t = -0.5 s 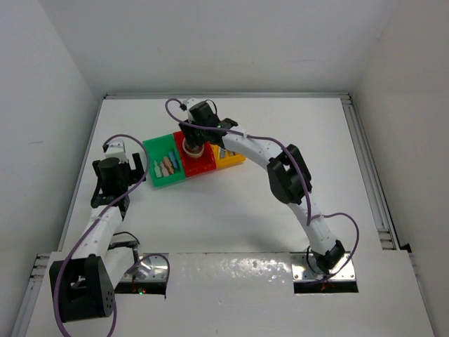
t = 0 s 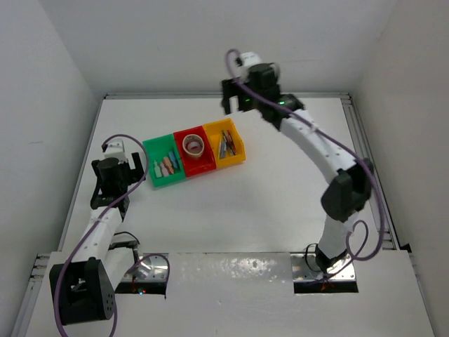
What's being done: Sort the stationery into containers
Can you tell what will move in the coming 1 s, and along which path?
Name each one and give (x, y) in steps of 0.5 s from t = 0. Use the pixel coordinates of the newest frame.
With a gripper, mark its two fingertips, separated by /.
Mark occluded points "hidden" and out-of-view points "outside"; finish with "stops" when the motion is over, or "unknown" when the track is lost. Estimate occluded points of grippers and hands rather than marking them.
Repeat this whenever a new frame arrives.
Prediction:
robot's left gripper: (110, 171)/(137, 166) (110, 171)/(136, 166) (91, 170)/(120, 164)
robot's right gripper: (224, 103)/(248, 97) (314, 160)/(336, 172) (318, 154)/(340, 168)

